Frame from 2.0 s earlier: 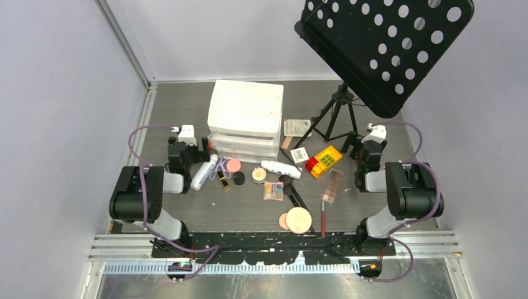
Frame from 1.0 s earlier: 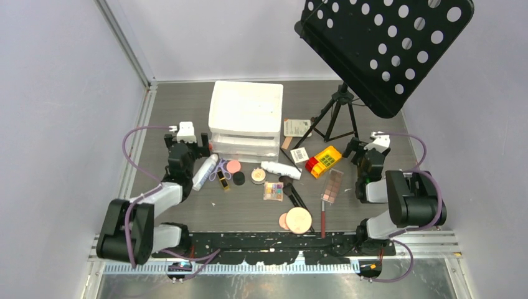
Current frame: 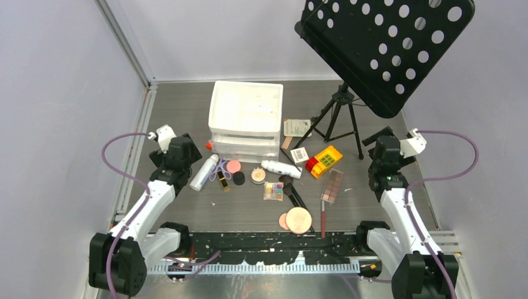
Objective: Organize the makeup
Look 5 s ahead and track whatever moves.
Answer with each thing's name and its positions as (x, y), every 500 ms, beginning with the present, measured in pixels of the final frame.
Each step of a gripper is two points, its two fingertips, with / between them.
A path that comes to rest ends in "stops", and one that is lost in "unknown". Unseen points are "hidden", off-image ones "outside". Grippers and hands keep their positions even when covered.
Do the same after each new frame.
robot's left gripper: (169, 163)/(190, 151) (168, 170)/(188, 155) (187, 180)/(205, 168) (204, 175)/(223, 166) (212, 160)/(230, 153) (201, 163)/(221, 156) (201, 161)/(221, 155) (207, 156)/(223, 151) (220, 145)/(236, 141) (225, 138)/(239, 136) (221, 145)/(236, 144)
robot's right gripper: (374, 138)/(389, 156) (362, 149)/(377, 167) (358, 151)/(374, 167) (357, 150)/(372, 166) (352, 149)/(368, 165) (334, 157)/(347, 170) (300, 161)/(313, 169) (290, 158)/(303, 166) (293, 157)/(306, 165) stops

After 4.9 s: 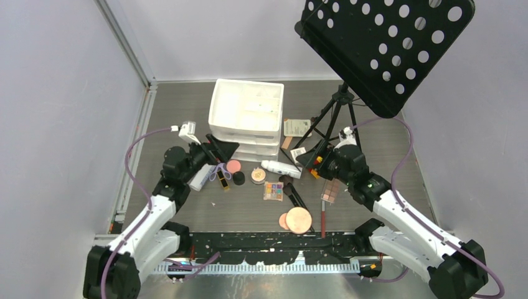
white drawer organizer: (246, 121) (246, 121) (246, 121) (244, 119) (239, 113) (231, 107) stops
robot's left gripper: (223, 144)/(237, 143) (197, 156)/(216, 149) (184, 158)/(206, 148) (177, 151)/(198, 137) (176, 139)/(191, 123) (183, 134)/(197, 120) (173, 151)/(189, 136) (173, 159)/(189, 144) stops
robot's right gripper: (297, 159)/(311, 166) (277, 165)/(294, 169) (288, 140)/(307, 144) (289, 129)/(309, 131) (285, 118)/(304, 119) (279, 114)/(298, 113) (282, 134)/(301, 134) (260, 142)/(278, 145) (250, 136)/(261, 143) (259, 131)/(279, 137) (251, 132)/(269, 138)

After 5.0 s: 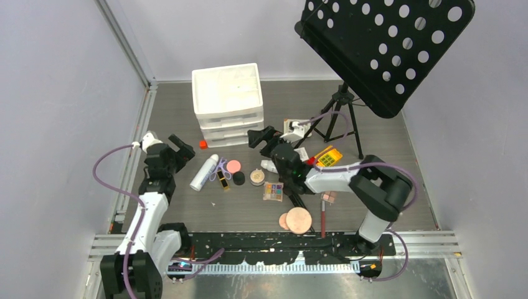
robot's right gripper: (249, 132)/(266, 138) (232, 128)/(243, 135) (226, 122)/(236, 129) (225, 116)/(234, 123) (225, 113)/(233, 120) (224, 108)/(231, 116) (224, 108)/(231, 115) (225, 108)/(231, 116) (229, 111)/(235, 119) (233, 113)/(238, 121) (231, 115)/(236, 123)

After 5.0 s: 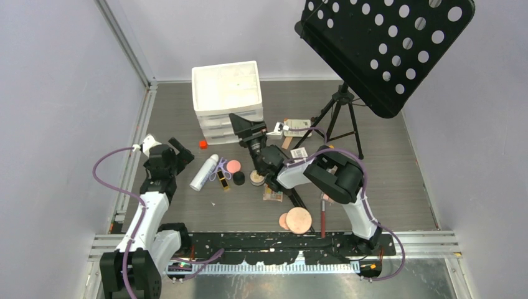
white drawer organizer: (228, 102) (228, 102) (228, 102) (228, 102) (228, 102) (228, 102) (228, 102) (228, 102) (228, 102) (228, 102) (221, 115)
black music stand: (380, 63) (380, 63) (380, 63) (380, 63) (380, 63) (380, 63) (379, 62) (372, 60) (358, 57) (294, 54) (240, 71)
robot's left gripper: (172, 166)/(188, 152) (172, 166)/(188, 152) (172, 166)/(188, 152) (172, 166)/(188, 152) (172, 166)/(188, 152) (172, 166)/(188, 152) (176, 165)/(191, 150) (205, 160)/(212, 148) (190, 146)/(203, 134) (178, 155)/(195, 142) (178, 156)/(195, 142)
robot's right gripper: (231, 114)/(235, 122) (227, 112)/(231, 121) (224, 111)/(228, 119) (226, 107)/(230, 116) (227, 110)/(232, 118) (231, 114)/(235, 123) (243, 124)/(248, 131) (264, 128)/(278, 131) (268, 120)/(291, 124) (276, 130)/(298, 133) (289, 133)/(312, 138)

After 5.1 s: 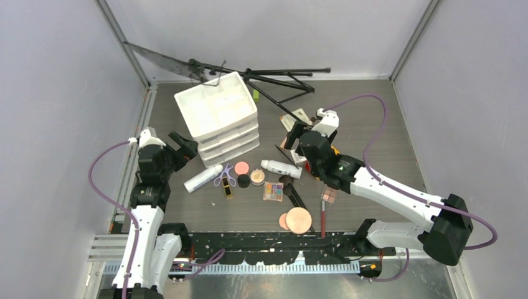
white drawer organizer: (219, 118) (218, 119) (218, 126) (220, 126) (223, 125) (223, 125) (227, 126) (235, 128) stops
black music stand: (228, 76) (202, 89) (200, 97) (200, 97) (200, 97) (200, 97) (202, 97) (206, 97) stops
white spray bottle: (204, 178) (205, 181) (206, 191) stops
purple scissor-handled tool: (225, 176) (227, 178) (233, 184) stops
pink round sponge: (242, 168) (243, 168) (245, 168) (245, 168) (248, 168) (248, 168) (248, 170) (250, 173) stops
beige printed card: (295, 121) (286, 115) (295, 117) (295, 117) (295, 117) (295, 117) (296, 116) (298, 116) stops
small black knob screw: (314, 119) (314, 119) (314, 119) hidden hidden (314, 119) hidden hidden hidden hidden (328, 118)
robot's left gripper: (178, 156)/(195, 142) (178, 156)/(196, 143) (180, 156)/(198, 143) (183, 156)/(200, 143) (184, 148)/(199, 136) (179, 157)/(194, 143) (182, 158)/(198, 143) (182, 147)/(198, 133) (189, 150)/(206, 138) (183, 153)/(201, 140) (188, 157)/(206, 147)
robot's right gripper: (289, 134)/(312, 139) (289, 135)/(312, 140) (290, 137)/(312, 142) (288, 119)/(311, 123) (273, 87)/(294, 91) (259, 78)/(275, 82) (246, 89)/(262, 89) (252, 104)/(267, 101) (276, 93)/(297, 92) (296, 114)/(312, 121) (261, 137)/(272, 142)

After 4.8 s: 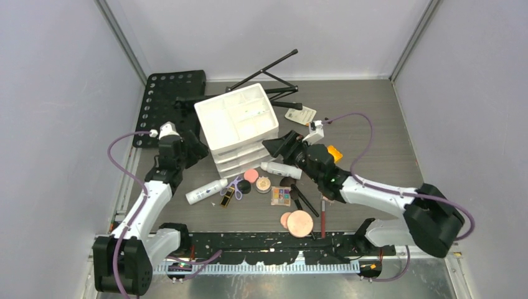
white drawer organizer: (238, 129) (233, 125) (232, 123) (232, 123) (231, 122) (229, 121) (233, 123) (237, 125) (240, 127) (243, 129) (248, 131)
robot's right gripper: (265, 141)/(277, 146) (253, 124)/(265, 128) (257, 121)/(265, 127) (247, 128)/(251, 135) (242, 126)/(246, 134) (241, 124)/(245, 132) (244, 128)/(248, 135) (250, 131)/(254, 138) (256, 135)/(260, 142) (261, 138)/(265, 145) (267, 141)/(271, 148)

